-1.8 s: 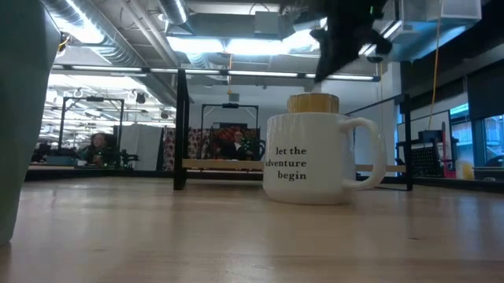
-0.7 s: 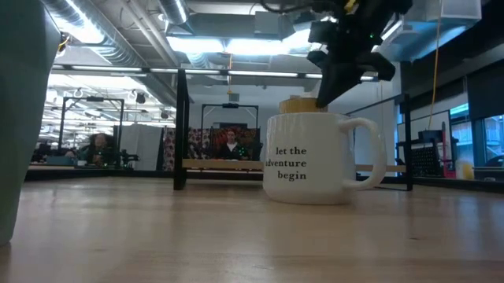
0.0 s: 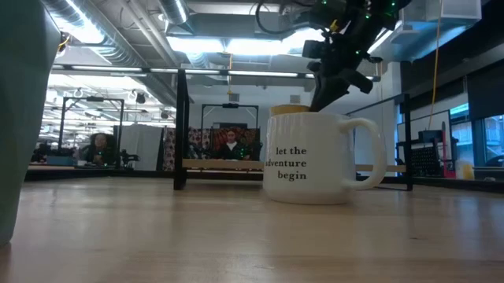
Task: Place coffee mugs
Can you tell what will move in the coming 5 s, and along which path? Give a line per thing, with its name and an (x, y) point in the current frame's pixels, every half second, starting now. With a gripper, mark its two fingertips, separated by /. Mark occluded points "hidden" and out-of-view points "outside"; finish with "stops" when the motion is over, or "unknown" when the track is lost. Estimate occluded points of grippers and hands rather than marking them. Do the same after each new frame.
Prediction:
white mug with lettering: (316, 158) (316, 158) (316, 158) (316, 158) (316, 158) (316, 158) (316, 158) (317, 158) (312, 158) (283, 138) (245, 92)
robot's left gripper: outside outside outside outside outside outside outside (328, 108)/(331, 104) (302, 146)/(304, 144) (297, 132)/(298, 132) (262, 87)/(262, 86)
robot's right gripper: (313, 112)/(313, 112) (325, 70)/(325, 70) (502, 30)/(480, 43) outside outside outside outside outside outside outside outside

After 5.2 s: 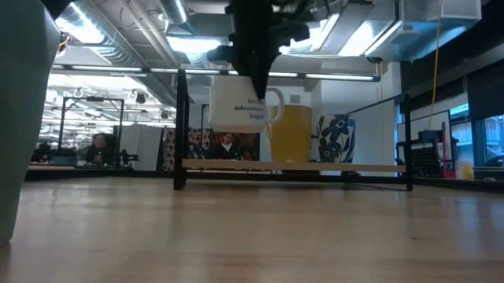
white mug with lettering: (242, 104) (226, 111) (222, 131) (219, 135) stops
robot's left gripper: (258, 100)/(258, 100) (243, 109)/(244, 109) (240, 128)/(241, 128) (239, 127)/(239, 127) (237, 137)/(237, 137) (232, 131)/(241, 131) (238, 106)/(249, 104) (286, 56)/(293, 52) (286, 84)/(292, 81) (290, 90)/(294, 89) (292, 100)/(295, 100)

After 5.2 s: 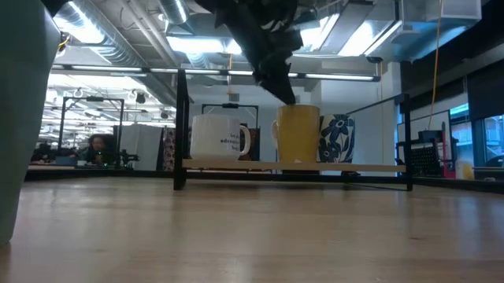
yellow mug: (298, 134) (291, 134) (283, 134) (278, 134) stops
green mug: (19, 118) (19, 118) (19, 118) (19, 118) (19, 118) (19, 118) (19, 118) (19, 118) (19, 118) (23, 119) (32, 120)
robot's left gripper: (291, 105)/(294, 104) (285, 113)/(288, 114) (279, 120)/(280, 121) (284, 115)/(287, 116) (293, 100)/(297, 101) (308, 58)/(314, 57) (319, 38)/(326, 34) (320, 2)/outside outside outside outside

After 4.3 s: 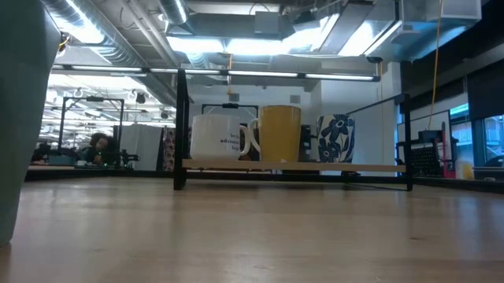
green mug: (19, 118) (28, 120) (38, 121) (71, 117) (195, 89) (267, 78) (263, 108) (264, 126) (267, 129) stops
robot's left gripper: outside outside outside outside (198, 63)/(198, 62) (288, 66)/(288, 66) (274, 94)/(275, 94) (276, 112)/(276, 112) (274, 112)/(277, 111) (281, 101)/(288, 98) (290, 94)/(300, 89)

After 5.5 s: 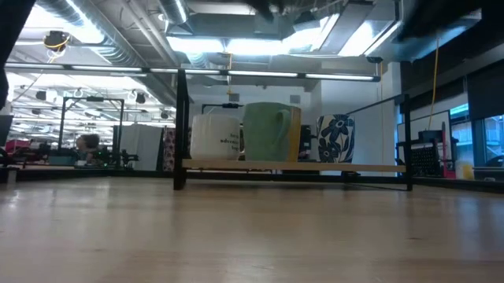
green mug: (268, 132) (268, 132) (268, 132) (268, 132) (272, 132) (300, 125) (337, 132) (341, 134) (348, 135) stops
robot's left gripper: (273, 24)/(281, 17) outside outside outside outside stops
robot's right gripper: (421, 31)/(404, 36) (311, 12)/(305, 12) (280, 62)/(275, 60) (268, 102)/(262, 97) (277, 114)/(274, 112) (305, 113)/(305, 113) (347, 112)/(347, 112) (354, 113)/(353, 113) (362, 115)/(355, 114) (366, 89)/(356, 89) (376, 96)/(375, 96)

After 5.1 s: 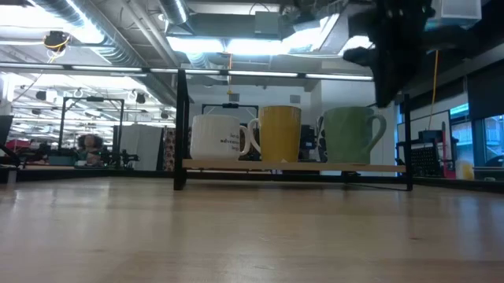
robot's right gripper: (383, 105)/(382, 105) (398, 115)/(398, 115) (384, 123)/(384, 123) (386, 119)/(386, 119) (384, 88)/(384, 88) outside outside outside outside outside outside

